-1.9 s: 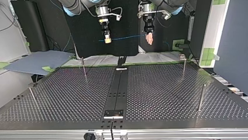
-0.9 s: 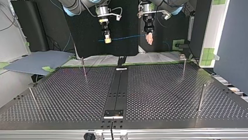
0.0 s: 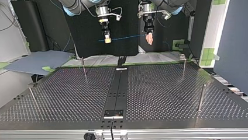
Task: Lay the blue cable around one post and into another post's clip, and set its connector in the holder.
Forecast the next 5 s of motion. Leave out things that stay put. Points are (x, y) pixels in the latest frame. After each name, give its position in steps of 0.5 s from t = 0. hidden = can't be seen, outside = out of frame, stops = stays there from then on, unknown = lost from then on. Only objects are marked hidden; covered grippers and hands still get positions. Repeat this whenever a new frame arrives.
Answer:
blue cable: (135, 36) (135, 36) (135, 36) (135, 36) (135, 35) (136, 29) (137, 26) (138, 27) (138, 37) (139, 41) (143, 44)
robot's left gripper: (149, 38) (149, 38) (149, 38) (149, 38) (149, 37) (149, 31) (153, 24) (154, 25) (156, 34) (163, 40) (169, 44)
robot's right gripper: (108, 40) (108, 40) (108, 40) (108, 40) (108, 40) (112, 35) (114, 33) (114, 35) (114, 44) (108, 47) (106, 47)

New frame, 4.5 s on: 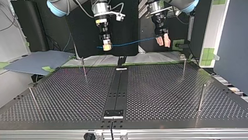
blue cable: (139, 41) (143, 44) (148, 48) (154, 52) (166, 60) (178, 67) (186, 73) (192, 79) (201, 83) (203, 90) (200, 92)
robot's left gripper: (163, 40) (169, 44) (176, 48) (187, 57) (197, 66) (213, 72) (218, 83) (225, 90) (239, 95) (238, 105) (233, 105)
robot's right gripper: (108, 47) (106, 47) (106, 52) (116, 56) (123, 62) (129, 70) (141, 75) (149, 78) (159, 81) (161, 87) (159, 96)

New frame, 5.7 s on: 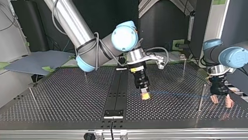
blue cable: (196, 96) (190, 96) (184, 96) (178, 95) (172, 92) (167, 86) (163, 79) (160, 73) (157, 65) (157, 66) (157, 69)
robot's left gripper: (221, 99) (218, 99) (218, 99) (217, 100) (215, 100) (214, 100) stops
robot's right gripper: (145, 93) (133, 85) (122, 84) (109, 81) (102, 74) (98, 64) (94, 52) (86, 47) (78, 42) (67, 48) (60, 51)

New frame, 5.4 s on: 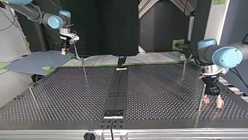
blue cable: (157, 71) (157, 70) (158, 66) (158, 68) (157, 66) (157, 65) (158, 67) stops
robot's left gripper: (212, 100) (212, 100) (212, 100) (211, 99) (206, 95) (203, 92) (213, 90) (226, 83) (225, 84) (214, 87) (215, 87)

